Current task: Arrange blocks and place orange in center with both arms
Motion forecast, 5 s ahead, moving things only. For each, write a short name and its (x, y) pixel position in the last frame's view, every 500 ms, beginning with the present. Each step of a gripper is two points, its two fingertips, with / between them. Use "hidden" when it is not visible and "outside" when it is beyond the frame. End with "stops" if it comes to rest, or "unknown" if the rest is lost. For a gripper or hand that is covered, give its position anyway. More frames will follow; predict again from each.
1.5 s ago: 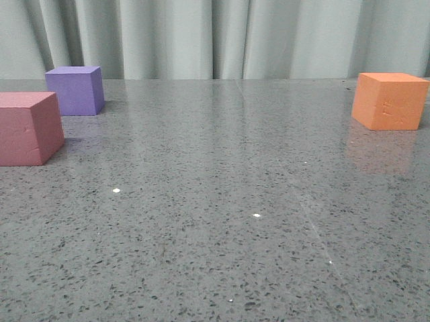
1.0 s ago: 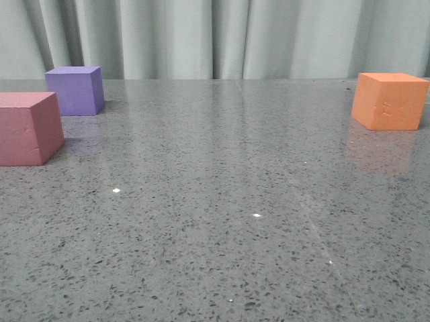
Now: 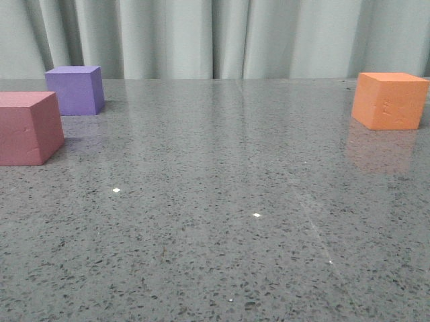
orange block: (390, 101) (390, 101) (390, 101) (390, 101) (390, 101) (390, 101) (390, 101) (390, 101) (389, 97) (321, 68) (248, 70)
robot's right gripper: outside outside outside outside outside outside (380, 54)/(429, 59) (370, 86)/(418, 90) (374, 97)/(411, 101) (301, 57)/(337, 62) (216, 65)/(255, 73)

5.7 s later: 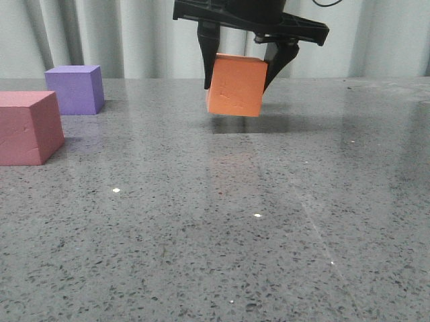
orange block: (236, 85) (234, 92) (231, 99) (228, 107) stops
robot's right gripper: (217, 79)/(256, 86) (213, 96)/(252, 102) (213, 100)/(252, 106) (209, 109)/(259, 116) (209, 82)/(261, 92) outside outside outside outside outside outside

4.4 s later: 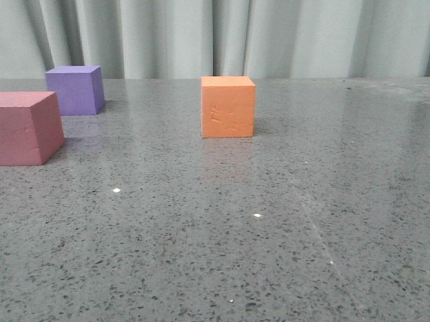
orange block: (228, 107) (228, 107) (228, 107) (228, 107) (228, 107) (228, 107) (228, 107) (217, 85) (207, 63) (196, 41) (118, 11)
robot's left gripper: outside outside outside outside (203, 8)/(258, 1) (203, 39)/(255, 38) (205, 78)/(254, 78) (206, 105)/(250, 106) (211, 107)/(246, 108) (181, 41)/(217, 40) outside

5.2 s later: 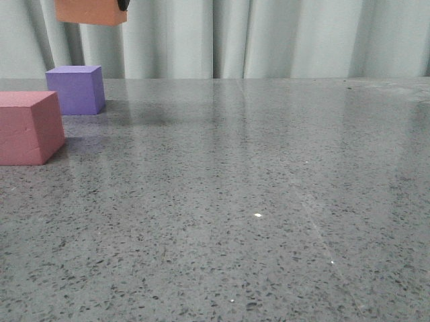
orange block: (90, 0) (56, 29) (41, 42) (44, 60) (50, 79) (51, 90) (52, 99) (52, 105) stops
robot's left gripper: outside (24, 29)/(64, 28) (37, 43)/(75, 40) (31, 64)/(69, 61) (44, 84)/(80, 81) (42, 91)/(78, 90) (46, 105)/(80, 104) (45, 106)/(79, 106) (44, 108)/(78, 108) (38, 111)/(83, 112) (30, 87)/(78, 88)

